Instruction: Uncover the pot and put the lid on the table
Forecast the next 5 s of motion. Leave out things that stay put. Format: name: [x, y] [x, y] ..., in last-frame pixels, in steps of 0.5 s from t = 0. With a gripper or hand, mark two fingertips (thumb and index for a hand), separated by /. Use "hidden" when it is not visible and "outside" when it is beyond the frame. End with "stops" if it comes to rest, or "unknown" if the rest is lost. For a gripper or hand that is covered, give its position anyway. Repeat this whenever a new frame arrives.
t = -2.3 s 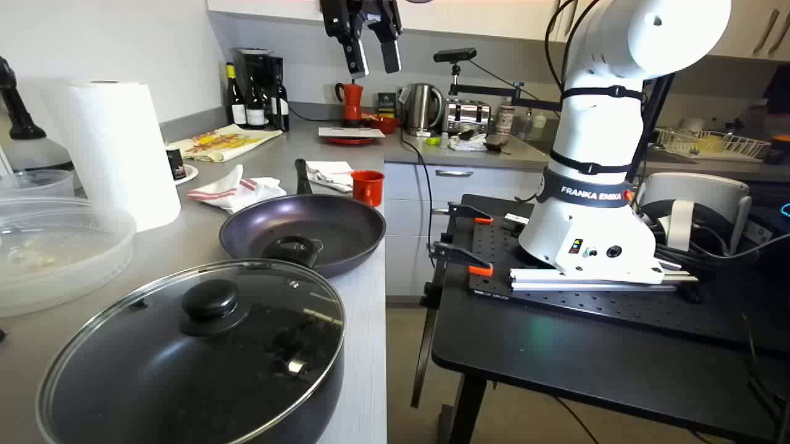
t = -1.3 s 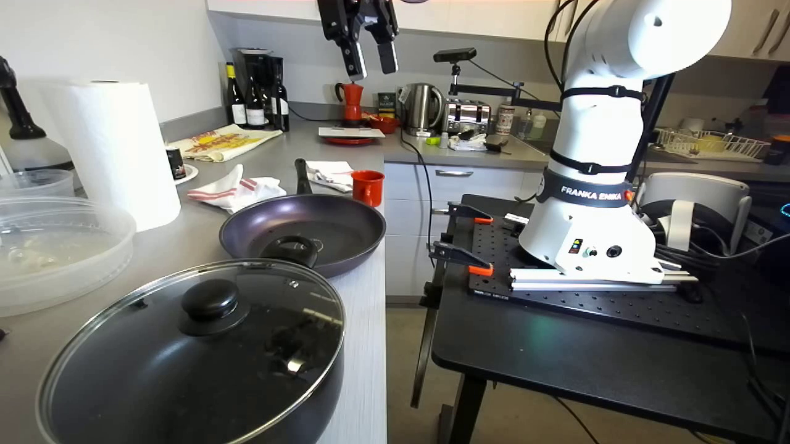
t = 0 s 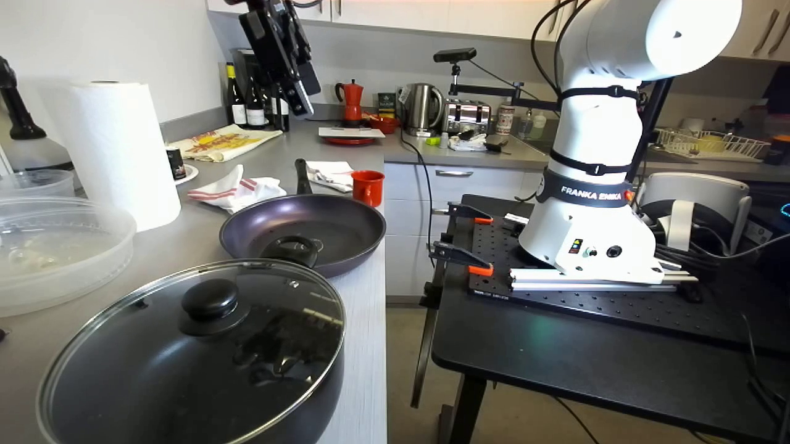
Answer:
gripper: [313, 95]/[305, 118] [278, 111]/[285, 140] [236, 125]/[265, 159] [187, 140]/[232, 174] [183, 145]/[229, 178] [176, 163]/[224, 197] [145, 209]/[211, 242] [165, 267]/[245, 293] [165, 291]/[244, 317] [159, 293]/[233, 318] [172, 301]/[213, 315]

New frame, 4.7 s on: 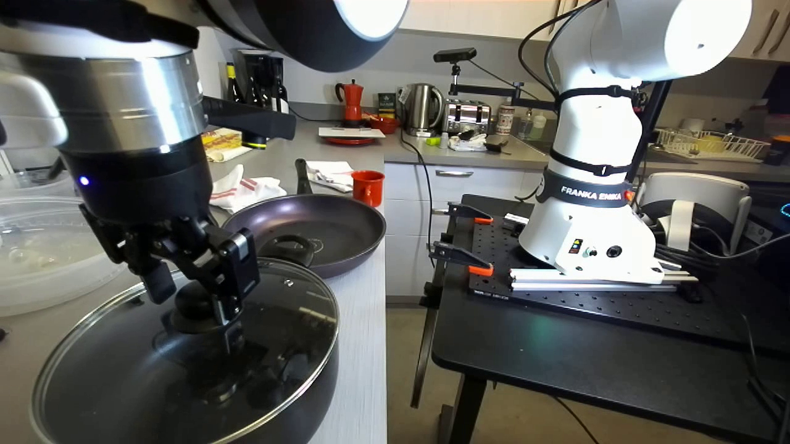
glass lid with black knob: [185, 350] [177, 349] [172, 348] [149, 337] [135, 310] [144, 267] [159, 228] [184, 196] [192, 168] [155, 168] [98, 207]
human hand: outside outside outside outside outside outside outside outside [755, 69]/[738, 80] [737, 99]/[718, 112] [741, 117]/[722, 128]
gripper: [165, 298]/[226, 319] [172, 301]/[213, 315] [168, 300]/[211, 315] [137, 280]/[186, 297] [130, 250]/[173, 269] [146, 214]/[174, 232] [168, 189]/[186, 204] [198, 168]/[208, 180] [207, 144]/[214, 153] [165, 138]/[174, 149] [105, 181]/[118, 193]

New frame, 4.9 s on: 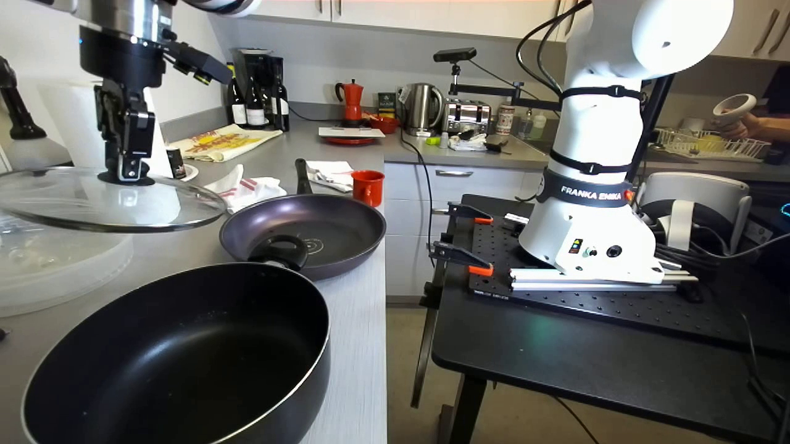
glass lid with black knob: [106, 200] [76, 225] [65, 241] [62, 251] [81, 251] [101, 253] [109, 255] [111, 256] [110, 257] [111, 257] [121, 259]
human hand: [737, 116]/[718, 127] [751, 119]/[732, 129] [764, 111]/[745, 117] [774, 106]/[755, 110] [777, 109]/[759, 116] [779, 112]/[761, 118] [781, 118]/[762, 124] [784, 124]/[767, 129] stops
gripper: [118, 169]/[130, 182] [84, 197]/[99, 211] [76, 217]/[92, 232] [67, 221]/[84, 238] [89, 222]/[105, 240] [110, 226]/[124, 244] [116, 227]/[130, 246] [118, 229]/[132, 247] [116, 230]/[130, 249] [114, 227]/[133, 252] [112, 223]/[139, 259]

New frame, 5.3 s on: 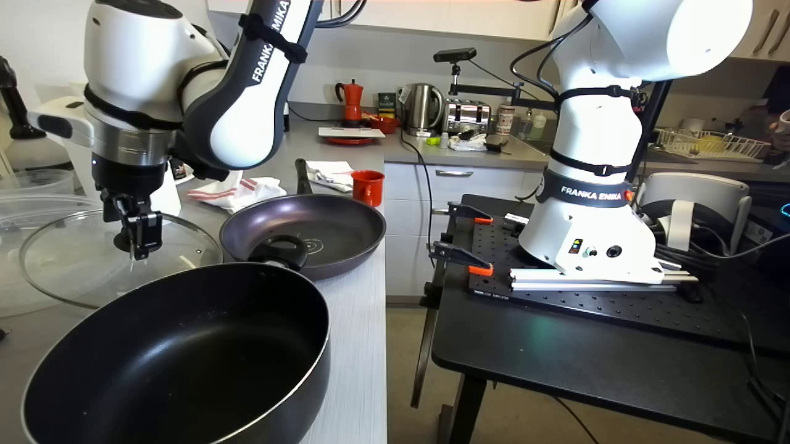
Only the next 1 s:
gripper: [112, 223]/[138, 259] [105, 226]/[132, 263] [99, 209]/[126, 251]

